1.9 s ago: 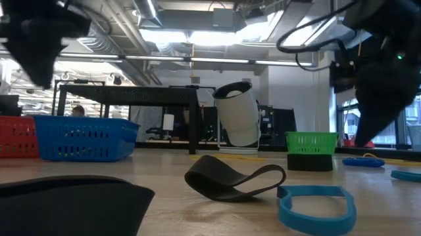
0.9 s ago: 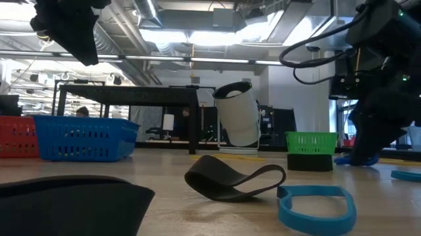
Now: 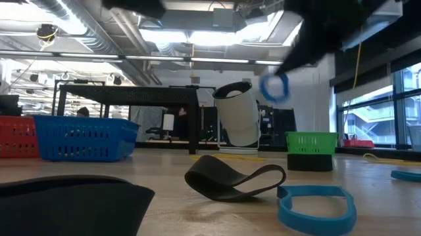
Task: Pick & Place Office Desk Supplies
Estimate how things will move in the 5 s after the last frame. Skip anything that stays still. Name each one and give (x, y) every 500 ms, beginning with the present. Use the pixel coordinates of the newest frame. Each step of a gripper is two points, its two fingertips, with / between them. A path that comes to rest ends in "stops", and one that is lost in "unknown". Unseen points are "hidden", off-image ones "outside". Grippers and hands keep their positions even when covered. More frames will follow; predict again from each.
blue coiled ring: (274, 87) (258, 52) (241, 17) (236, 2) (230, 1) (133, 53) (47, 94) hidden hidden hidden hidden
robot's left gripper: (162, 18)/(165, 14) (208, 2)/outside outside outside outside (150, 49)/(150, 49) (48, 93)/(49, 93) (13, 123)/(14, 123) (18, 134)/(19, 135) (11, 116)/(14, 120) (19, 81)/(22, 83)
robot's right gripper: (275, 76)/(275, 76) outside outside outside outside outside/(280, 12) (302, 21)/(294, 39) (336, 78)/(337, 83) (372, 128)/(376, 128) (390, 156)/(399, 152) (401, 168)/(409, 165)

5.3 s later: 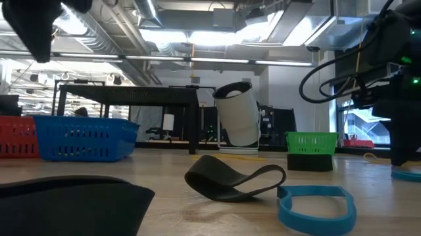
yellow rubber band: (393, 161) (393, 159) (377, 153) (302, 99) (259, 39) (254, 8) (260, 8) (263, 12) (264, 19) (251, 28) (193, 57)
robot's left gripper: (41, 63)/(45, 62) (62, 53)/(66, 51) (89, 47)/(94, 45) (135, 18)/(139, 11) (166, 10)/(171, 2) outside outside outside outside outside (203, 44)/(203, 43)
robot's right gripper: (403, 169)/(406, 167) (403, 168)/(403, 168) (362, 138)/(362, 138) (301, 74)/(301, 74) outside outside outside outside outside outside outside

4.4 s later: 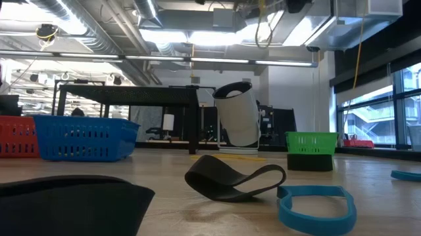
yellow rubber band: (263, 22) (204, 51) (146, 80) (114, 104) (105, 116) hidden hidden hidden hidden hidden hidden
robot's left gripper: outside (219, 33)/(220, 33) (143, 70)/(143, 70) (121, 92)/(121, 92) (106, 117)/(106, 117) (106, 117)/(108, 117) (117, 102)/(122, 102) (122, 87)/(127, 85) (126, 85)/(130, 84) (130, 84)/(136, 82) (136, 82)/(143, 78)
robot's right gripper: outside outside outside/(270, 0) outside/(268, 11) outside/(268, 11) outside/(270, 14) (298, 37)/(293, 54) (374, 78)/(370, 92) outside outside outside

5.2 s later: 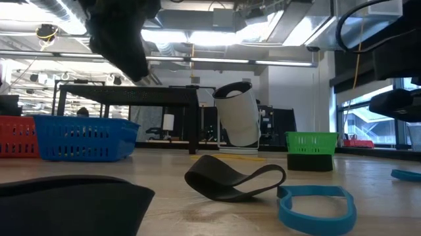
teal silicone band: (409, 175) (339, 85) (281, 12) (270, 2) hidden hidden hidden hidden (174, 59) (129, 112) hidden
robot's left gripper: (140, 80)/(147, 76) (166, 64)/(171, 56) (210, 17)/(215, 3) outside outside outside outside outside (167, 67)/(167, 67) (115, 120)/(115, 120) (108, 122)/(113, 123)
robot's right gripper: outside (343, 95)/(343, 95) (275, 9)/(275, 9) outside outside outside outside outside (270, 24)/(265, 35) (262, 33)/(261, 41) (264, 45)/(262, 53)

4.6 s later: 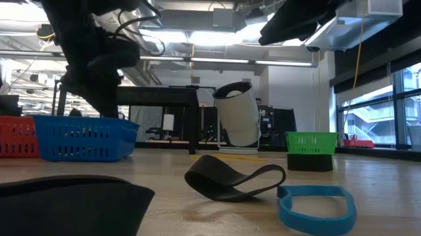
wide black band: (310, 162) (310, 162) (310, 162) (310, 162) (310, 162) (311, 162) (305, 140) (269, 65) (241, 13) hidden hidden
robot's left gripper: (116, 122)/(116, 122) (109, 120)/(115, 121) (132, 96)/(139, 91) (163, 63)/(168, 52) (162, 63)/(167, 51) (162, 62)/(167, 51) (170, 56)/(174, 46) (190, 25)/(193, 13) (190, 10)/outside outside outside
robot's right gripper: (262, 36)/(260, 44) (272, 51)/(268, 61) (324, 113)/(314, 117) (320, 131)/(308, 134) (322, 168)/(308, 165) (316, 171)/(309, 169) (318, 158)/(317, 158) (270, 72)/(269, 73) (248, 25)/(247, 26) outside/(233, 0) outside

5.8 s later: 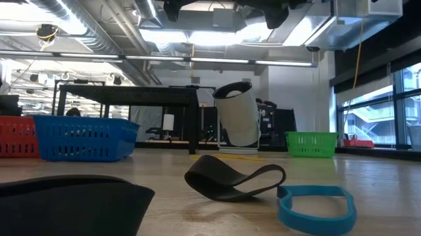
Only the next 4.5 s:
wide black band: hidden hidden (153, 68) (123, 110) (115, 122) hidden hidden hidden hidden hidden
yellow rubber band: (228, 157) (228, 157) (228, 157) (228, 157) (228, 157) (228, 157) (228, 157) (228, 157) (229, 157) (233, 120)
robot's left gripper: outside outside (162, 66)/(162, 66) (127, 110)/(127, 110) (117, 118)/(118, 118) (111, 118)/(115, 119) (115, 97)/(119, 97) (117, 95)/(121, 94) (117, 95)/(122, 94) (125, 92)/(130, 91)
robot's right gripper: outside outside/(243, 13) (275, 39)/(272, 50) (269, 47)/(270, 55) (266, 76)/(267, 80) (256, 114)/(261, 114) (239, 145)/(247, 144) (233, 160)/(240, 158) (235, 162)/(235, 162) (227, 101)/(227, 101)

